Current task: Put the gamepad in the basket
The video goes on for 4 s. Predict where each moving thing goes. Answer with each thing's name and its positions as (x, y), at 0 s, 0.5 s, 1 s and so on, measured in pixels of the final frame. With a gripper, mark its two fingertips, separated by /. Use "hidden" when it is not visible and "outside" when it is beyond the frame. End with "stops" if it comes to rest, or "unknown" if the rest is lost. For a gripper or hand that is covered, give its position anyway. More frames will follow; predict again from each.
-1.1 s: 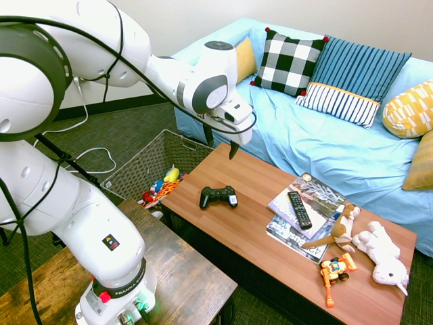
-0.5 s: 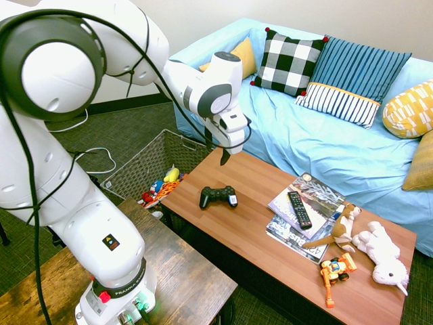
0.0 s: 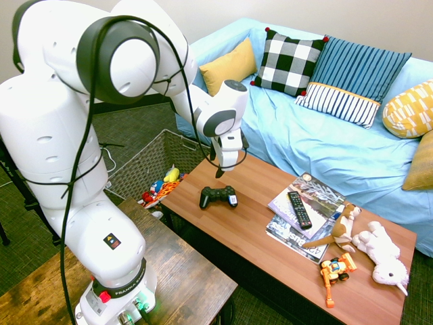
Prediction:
black gamepad: (219, 196) (219, 196) (219, 196) (213, 180) (207, 163) (200, 148) (178, 147) (163, 154) (158, 165)
robot gripper: (212, 160)/(217, 178) (216, 178)/(219, 196) (217, 188)/(219, 203) (210, 174)/(212, 186) (202, 159)/(205, 169) (194, 146)/(198, 153) (174, 147)/(179, 153) (160, 155)/(165, 159) (154, 165)/(160, 169)

